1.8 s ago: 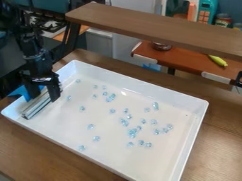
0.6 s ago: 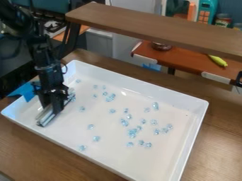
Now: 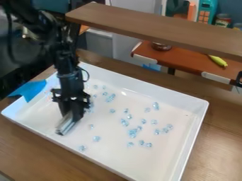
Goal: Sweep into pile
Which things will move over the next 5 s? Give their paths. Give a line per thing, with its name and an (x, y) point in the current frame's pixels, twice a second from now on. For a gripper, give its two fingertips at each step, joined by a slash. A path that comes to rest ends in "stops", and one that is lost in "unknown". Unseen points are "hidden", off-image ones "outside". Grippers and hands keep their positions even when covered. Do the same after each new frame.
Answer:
silver metal bar: (74, 115) (108, 129) (139, 145) (130, 126) (93, 90) (69, 79) (65, 78) (65, 81) (68, 87) (71, 90) (85, 96)
blue crystal beads: (124, 119) (129, 122) (140, 128) (145, 131) (146, 131) stops
black robot gripper: (65, 117)/(77, 121) (100, 130)/(112, 134) (129, 146)/(143, 151) (119, 128)/(133, 132) (83, 94)/(95, 97) (60, 82)/(72, 85) (56, 80)/(68, 82) (57, 83)/(69, 85) (60, 89)/(72, 91) (64, 92)/(74, 94) (77, 98)/(88, 101)

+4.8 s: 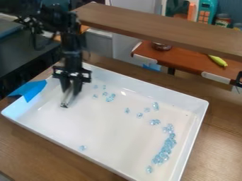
silver metal bar: (73, 91) (101, 104) (126, 115) (145, 119) (134, 106) (92, 83) (73, 89) (85, 93) (107, 104) (136, 113) (143, 115)
blue crystal beads: (146, 131) (149, 133) (156, 134) (160, 136) (163, 137) stops
black robot gripper: (65, 93)/(76, 95) (94, 105)/(105, 108) (119, 116)/(131, 119) (137, 120)/(150, 124) (125, 107)/(139, 110) (84, 84)/(97, 86) (65, 91)/(76, 94) (78, 95)/(89, 98) (99, 106)/(110, 109) (129, 115)/(141, 119) (136, 117)/(149, 121)

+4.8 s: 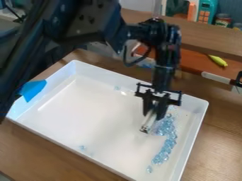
silver metal bar: (153, 113) (129, 117) (105, 121) (80, 125) (90, 131) (108, 136) (129, 133) (144, 131) (108, 97) (92, 97) (97, 101)
black robot gripper: (146, 116)/(159, 120) (121, 119)/(134, 124) (96, 123)/(108, 127) (71, 126)/(83, 131) (81, 132)/(93, 137) (100, 137)/(113, 141) (121, 135)/(135, 138) (136, 132)/(151, 135) (101, 99)/(113, 101) (84, 99)/(96, 102) (89, 103)/(101, 106)

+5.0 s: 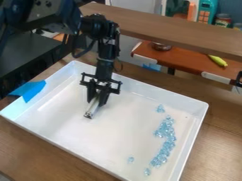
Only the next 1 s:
silver metal bar: (97, 101) (120, 112) (143, 122)
black robot gripper: (89, 103)/(101, 106) (112, 113)/(125, 116) (135, 123)/(148, 127)

